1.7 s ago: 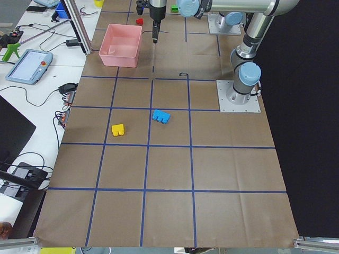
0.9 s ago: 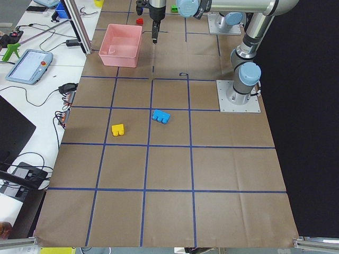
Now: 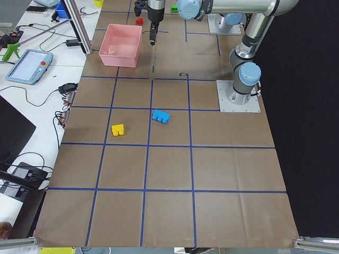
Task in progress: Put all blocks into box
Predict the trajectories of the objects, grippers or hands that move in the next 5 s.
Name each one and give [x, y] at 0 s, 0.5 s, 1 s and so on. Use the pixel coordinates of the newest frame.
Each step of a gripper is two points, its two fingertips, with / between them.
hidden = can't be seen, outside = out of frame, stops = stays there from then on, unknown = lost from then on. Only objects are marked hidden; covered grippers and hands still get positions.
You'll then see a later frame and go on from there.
robot's left gripper: [152, 47]/[155, 36] [154, 79]/[157, 66] [159, 95]/[166, 81] [158, 100]/[166, 87] [155, 109]/[162, 96] [153, 113]/[160, 101] [154, 117]/[161, 106] [155, 119]/[162, 108] [155, 120]/[163, 109] [155, 120]/[163, 110] [157, 119]/[162, 112]
robot's right gripper: [164, 1]/outside [164, 0]/outside outside outside outside [170, 3]/outside [173, 7]/[173, 1] [174, 10]/[173, 4] [176, 11]/[174, 5] stops

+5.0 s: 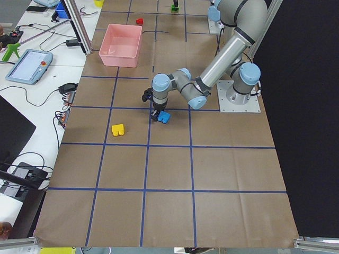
blue toy block: [162, 116] [155, 114] [147, 107] [137, 84] [127, 62] [123, 51] [124, 53] [126, 55] stops
green toy block: [175, 8] hidden hidden hidden hidden hidden hidden hidden [122, 49] stops
robot's left gripper: [157, 119]/[162, 112] [154, 119]/[159, 112] [139, 114]/[145, 107] [125, 95]/[129, 87] [119, 68]/[120, 60] [121, 50]/[120, 43] [123, 47]/[121, 40] [123, 47]/[121, 39] [120, 49]/[118, 38] [111, 67]/[112, 55] [107, 96]/[110, 83]
robot's right gripper: [176, 11]/[176, 7] [172, 3]/outside outside outside [136, 1]/outside [123, 20]/[127, 18] [121, 26]/[126, 24] [121, 19]/[127, 17] [127, 6]/[130, 2] [135, 10]/[135, 3] [140, 16]/[140, 9]

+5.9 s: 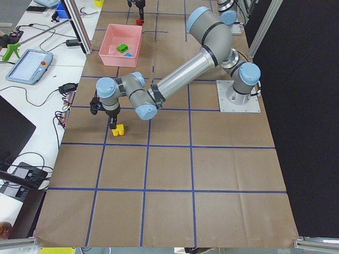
yellow toy block: [118, 130] [118, 130] [118, 130] [118, 130] [118, 130] [118, 129] [118, 128] [115, 114] [111, 95] [107, 76] [112, 63]
red toy block: [139, 21] [139, 20] [138, 18] [136, 17] [129, 14] [125, 22] [124, 42] hidden hidden hidden hidden
robot's left gripper: [115, 128]/[117, 114] [119, 138]/[118, 124] [120, 136]/[117, 123] [117, 135]/[115, 122] [118, 136]/[116, 123] [119, 135]/[117, 121] [119, 134]/[118, 123] [118, 133]/[117, 124] [110, 122]/[110, 113] [107, 84]/[108, 76] [119, 51]/[117, 43]
robot's right gripper: [143, 24]/[143, 18] [142, 26]/[142, 19] [144, 25]/[143, 22] [140, 16]/[140, 14] [133, 10]/[133, 8] [126, 25]/[127, 24] [124, 37]/[125, 36] [122, 33]/[126, 30] [129, 17]/[130, 13] outside outside

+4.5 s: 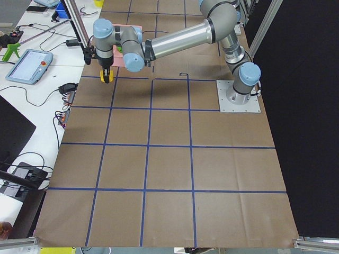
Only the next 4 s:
yellow toy block: [106, 76] [112, 63] [118, 49] [123, 40] [127, 44] [131, 48] stops
robot's left gripper: [107, 84]/[108, 75] [119, 50]/[117, 43] [127, 44]/[124, 38] [127, 44]/[123, 37] [126, 45]/[124, 34] [138, 43]/[138, 32] [156, 43]/[158, 32] [160, 41]/[163, 30] [160, 41]/[163, 31]

